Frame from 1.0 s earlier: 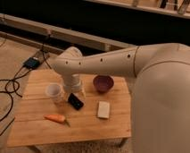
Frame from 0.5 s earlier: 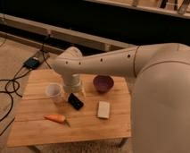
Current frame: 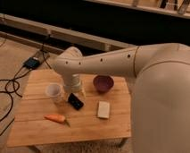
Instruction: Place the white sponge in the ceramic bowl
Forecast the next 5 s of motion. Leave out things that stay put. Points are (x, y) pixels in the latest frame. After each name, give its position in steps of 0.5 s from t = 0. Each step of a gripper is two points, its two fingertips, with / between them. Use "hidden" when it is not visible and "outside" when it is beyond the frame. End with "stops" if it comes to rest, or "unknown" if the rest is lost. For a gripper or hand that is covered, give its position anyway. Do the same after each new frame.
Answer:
robot's right gripper: (67, 101)/(85, 99) (67, 101)/(85, 99) (67, 101)/(85, 99) (67, 101)/(85, 99) (71, 101)/(89, 99) (84, 105)/(101, 103) (91, 107)/(108, 107) (96, 107)/(112, 109) (97, 108)/(112, 109) (96, 108)/(112, 109) (97, 109)/(110, 110)

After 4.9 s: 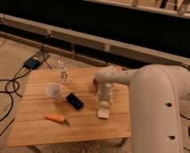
white sponge: (104, 110) (102, 108) (103, 99) (104, 90) (105, 82) (105, 79) (105, 80) (105, 82) (104, 83) stops
robot's right gripper: (97, 109)/(111, 110) (101, 107)/(105, 108) (102, 99)/(104, 99) (105, 88)/(106, 88) (106, 80)/(107, 80) (102, 78)/(110, 79) (98, 77)/(115, 78) (97, 77)/(114, 79) (95, 79)/(113, 80) (93, 82)/(112, 81) (94, 83)/(114, 83)

